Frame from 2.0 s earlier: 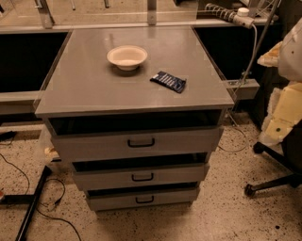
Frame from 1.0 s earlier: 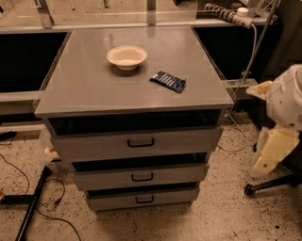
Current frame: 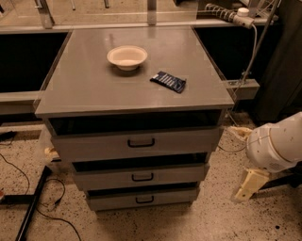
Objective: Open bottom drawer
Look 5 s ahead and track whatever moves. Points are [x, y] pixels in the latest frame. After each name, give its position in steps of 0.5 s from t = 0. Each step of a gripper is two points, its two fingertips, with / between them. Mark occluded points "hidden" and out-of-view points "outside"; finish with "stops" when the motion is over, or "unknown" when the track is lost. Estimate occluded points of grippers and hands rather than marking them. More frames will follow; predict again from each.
robot gripper with yellow fingers: [227, 129]/[235, 200] [220, 138]/[225, 205] [213, 147]/[214, 208] [207, 154]/[207, 209] [203, 161]/[203, 212] [199, 168]/[199, 217] [192, 178]/[192, 225] [187, 184]/[188, 230] [183, 188]/[188, 233] [179, 191]/[187, 236] [177, 192]/[186, 237]

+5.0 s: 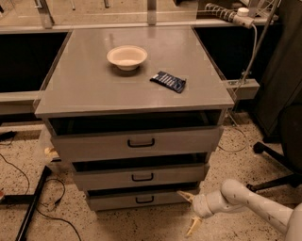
robot gripper with yellow fingers: [177, 192]/[186, 237] [173, 192]/[180, 234] [171, 190]/[173, 229] [173, 186]/[172, 224] [176, 185]/[173, 223] [177, 185]/[172, 224] [176, 185]/[170, 224] [176, 185]/[169, 223] [177, 184]/[168, 221] [176, 183]/[168, 219] [175, 183]/[167, 217]

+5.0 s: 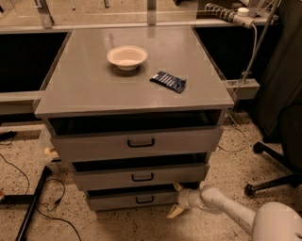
gray drawer with black handle: [143, 196] [143, 196] [143, 196] [143, 198] [143, 200] [143, 200] [143, 201] [143, 201] [143, 201] [144, 201] [144, 204]
robot gripper with yellow fingers: [175, 183]/[167, 217] [173, 183]/[166, 215] [173, 183]/[165, 211] [169, 186]/[165, 205] [166, 191]/[166, 202] [166, 192]/[166, 203] [167, 195]/[166, 205] [168, 194]/[167, 206] [170, 193]/[168, 210] [172, 194]/[169, 213] [172, 199]/[171, 213]

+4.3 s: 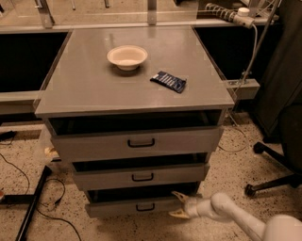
gray drawer with black handle: [143, 201] [144, 203] [144, 205] [144, 207] [144, 207] [144, 207] [144, 206] [144, 205] [144, 206] [144, 208] [144, 210]
robot gripper with yellow fingers: [172, 192]/[169, 213] [172, 197]/[170, 213] [173, 202]/[172, 213] [173, 205]/[173, 213] [173, 205]/[173, 213] [172, 203]/[172, 221] [176, 198]/[176, 236] [178, 197]/[176, 234] [177, 200]/[174, 226] [175, 207]/[174, 219] [176, 212]/[175, 222]

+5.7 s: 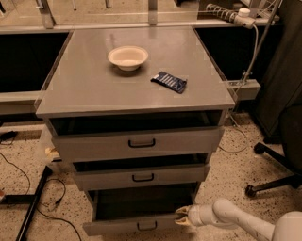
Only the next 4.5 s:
gray drawer with black handle: [144, 210] [144, 210] [144, 209] [144, 211] [145, 214] [145, 216] stops
robot gripper with yellow fingers: [176, 212]/[175, 222] [176, 207]/[176, 231] [176, 203]/[177, 239] [175, 210]/[175, 230] [176, 218]/[176, 229] [177, 223]/[177, 233] [178, 225]/[178, 235] [178, 225]/[178, 235] [177, 225]/[177, 235] [180, 214]/[180, 239]

